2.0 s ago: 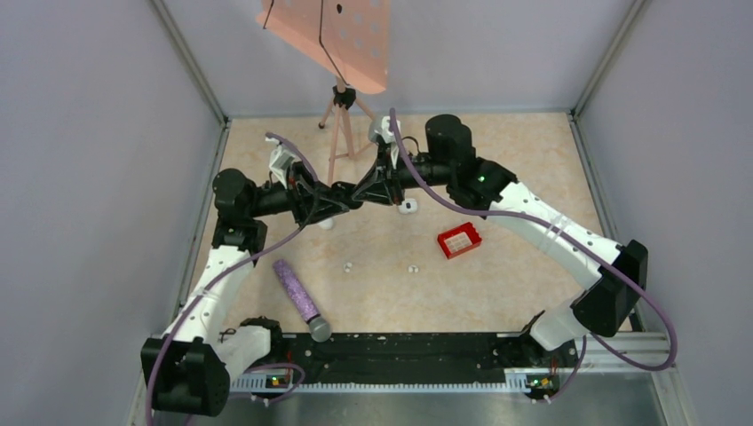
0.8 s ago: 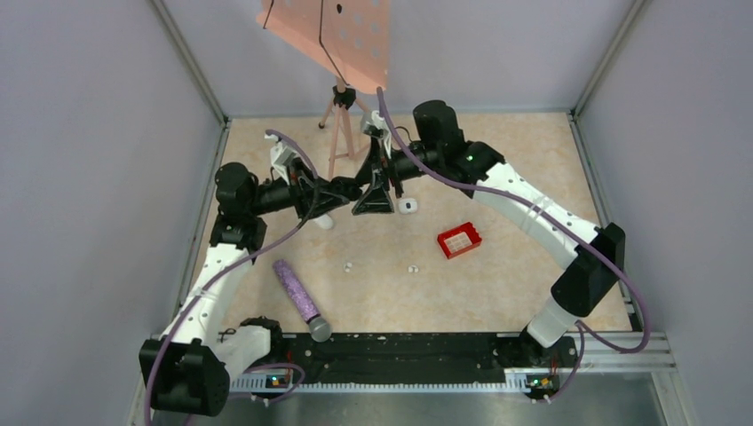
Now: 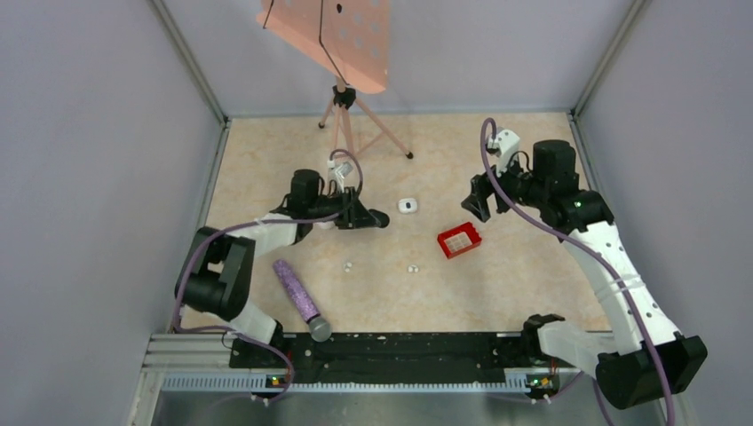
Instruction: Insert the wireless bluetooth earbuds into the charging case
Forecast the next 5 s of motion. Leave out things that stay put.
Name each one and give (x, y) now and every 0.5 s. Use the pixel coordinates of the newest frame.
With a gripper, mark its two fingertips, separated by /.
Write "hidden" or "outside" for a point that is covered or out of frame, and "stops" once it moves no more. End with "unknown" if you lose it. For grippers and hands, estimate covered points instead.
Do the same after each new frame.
black charging case: (378, 219) (405, 224) (403, 219) (402, 218) (402, 218) (402, 218) (402, 218) hidden (402, 218) stops
robot's left gripper: (376, 223)/(380, 223) (404, 227)/(409, 226) (397, 220)/(413, 216) (355, 218)/(380, 217) (291, 216)/(323, 217) (260, 233)/(283, 215) (278, 231)/(294, 213) (282, 228)/(295, 211) (297, 223)/(315, 212) (306, 225)/(325, 222) (313, 228)/(326, 227)
robot's right gripper: (463, 203)/(486, 183) (465, 203)/(490, 186) (463, 203)/(488, 187) (448, 203)/(466, 183) (371, 233)/(378, 212) (331, 229)/(343, 213) (324, 234)/(338, 220) (310, 250)/(322, 235) (351, 221)/(362, 205) (379, 221)/(390, 205) (387, 215)/(400, 200)

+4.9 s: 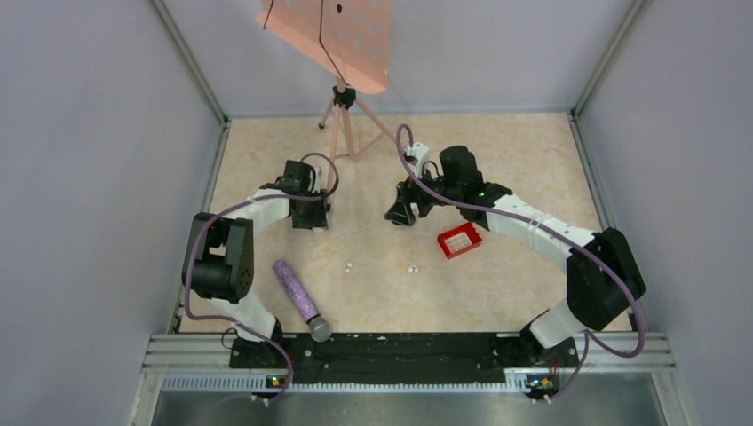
white oval charging case: (316, 222) (320, 228) (351, 228) (358, 228) (364, 228) (370, 211) (380, 166) (381, 167) (381, 176) stops
robot's left gripper: (313, 228)/(326, 227) (315, 234)/(327, 235) (345, 232)/(354, 239) (359, 231)/(365, 243) (358, 226)/(364, 238) (353, 210)/(367, 229) (379, 168)/(382, 179) (381, 166)/(382, 171) (382, 178)/(383, 185) (382, 179)/(382, 189) (382, 182)/(382, 194)
robot's right gripper: (386, 215)/(399, 199) (394, 218)/(407, 203) (384, 229)/(393, 221) (367, 228)/(373, 222) (368, 228)/(370, 227) (377, 212)/(379, 209) (386, 171)/(388, 164) (387, 176)/(389, 169) (387, 188)/(390, 178) (388, 186)/(389, 183) (387, 179)/(388, 175)

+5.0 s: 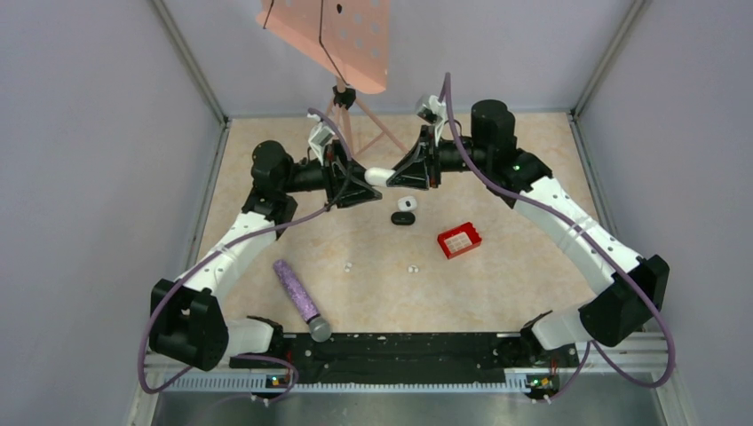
white oval charging case: (380, 177) (379, 177) (379, 176) (381, 178) (383, 182) (364, 175) (349, 171) (335, 168) (327, 168) stops
robot's left gripper: (382, 182)/(382, 193) (381, 180)/(382, 186) (382, 180)/(382, 185) (382, 182)/(382, 187) (383, 188)/(383, 194) (362, 182)/(364, 185) (347, 178)/(349, 181) (335, 176)/(338, 178) (328, 177)/(330, 179) stops
robot's right gripper: (387, 179)/(388, 175) (386, 180)/(387, 175) (386, 179)/(389, 171) (385, 175)/(389, 166) (388, 164)/(393, 154) (416, 196)/(419, 188) (420, 257)/(422, 250) (416, 268)/(418, 263) (411, 261)/(413, 256) (407, 267)/(409, 261) (411, 272)/(412, 268)

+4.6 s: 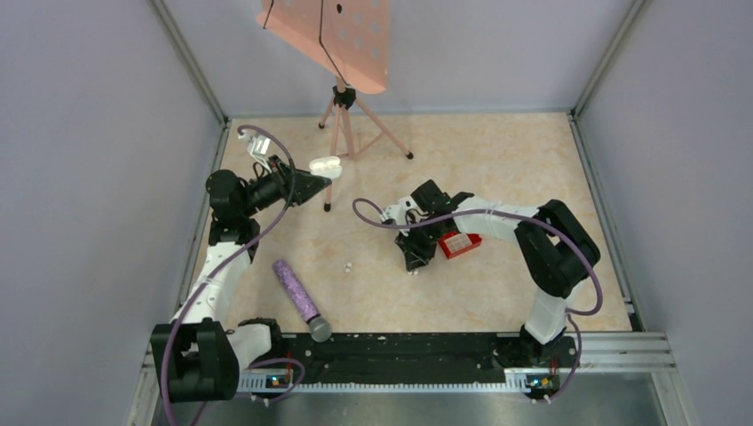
white oval charging case: (325, 168) (325, 168) (326, 171) (354, 194) (367, 204) (369, 206) (369, 206) (369, 206) (355, 203) (316, 190) (264, 158)
white earbud A: (413, 272) (413, 273) (418, 272) (400, 211) (384, 207) (379, 205) (378, 206) (376, 209) (360, 207) (322, 193) (271, 160)
robot's left gripper: (326, 177)/(329, 178) (326, 177)/(329, 179) (327, 179)/(330, 180) (357, 202)/(357, 207) (368, 210)/(369, 217) (369, 210)/(369, 216) (368, 210)/(368, 216) (368, 208)/(368, 215) (359, 213)/(360, 218) (318, 201)/(322, 205) (268, 169)/(274, 169)
robot's right gripper: (408, 269)/(409, 263) (411, 271)/(412, 269) (415, 268)/(416, 268) (407, 206)/(407, 205) (382, 209)/(381, 208) (379, 203)/(379, 203) (377, 204)/(377, 203) (376, 209)/(377, 203) (403, 189)/(406, 179) (401, 226)/(402, 221) (365, 245)/(364, 240)

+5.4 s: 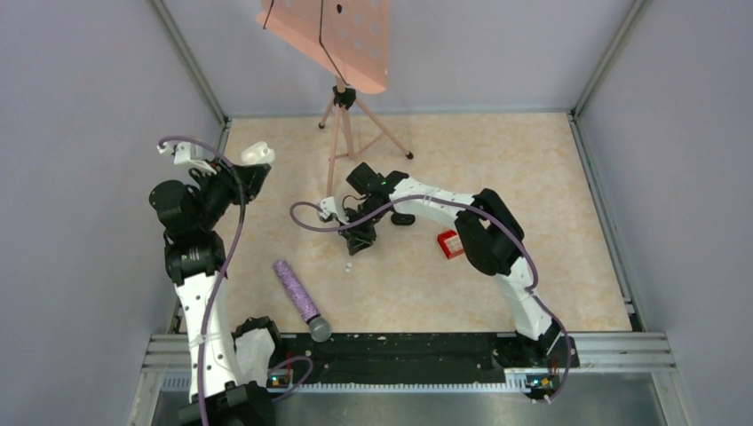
white oval charging case: (258, 154) (257, 153) (258, 154) (259, 155) (259, 155) (264, 154) (309, 164) (341, 178) stops
white earbud A: (265, 157) (264, 156) (265, 156) (266, 157) (266, 158) (271, 157) (316, 167) (348, 182) (353, 186) hidden hidden
white earbud B: (347, 267) (347, 267) (347, 267) (347, 267) (349, 269) (352, 270) (362, 214) (348, 178) (335, 175) stops
robot's left gripper: (261, 166)/(266, 164) (260, 165)/(266, 164) (261, 166)/(267, 165) (262, 166)/(267, 165) (262, 167)/(268, 165) (264, 166)/(270, 165) (306, 170)/(310, 172) (346, 186)/(348, 192) stops
robot's right gripper: (350, 255)/(348, 250) (345, 262)/(344, 257) (344, 262)/(343, 257) (345, 264)/(344, 259) (347, 268)/(345, 263) (352, 271)/(351, 268) (371, 210)/(371, 206) (347, 173)/(348, 169) (339, 173)/(339, 170) stops

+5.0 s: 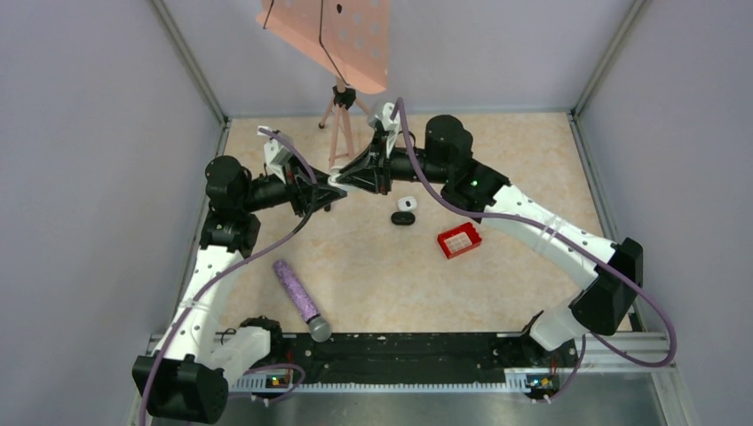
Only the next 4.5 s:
white oval charging case: (345, 180) (345, 179) (345, 181) (346, 183) (348, 190) (359, 219) (376, 227) (397, 232) (404, 234) (405, 234)
robot's left gripper: (344, 183)/(346, 190) (344, 184)/(346, 191) (344, 185)/(347, 191) (345, 187)/(347, 195) (346, 188)/(349, 193) (359, 229)/(363, 228) (374, 233)/(379, 232) (395, 238)/(400, 236) (399, 245)/(410, 242) (364, 230)/(390, 229)
robot's right gripper: (337, 177)/(338, 174) (338, 184)/(340, 175) (348, 194)/(353, 165) (348, 215)/(352, 180) (392, 207)/(407, 171) (436, 214)/(459, 185) (444, 216)/(468, 189) (445, 216)/(469, 188) (442, 217)/(467, 191) (455, 205)/(485, 186)

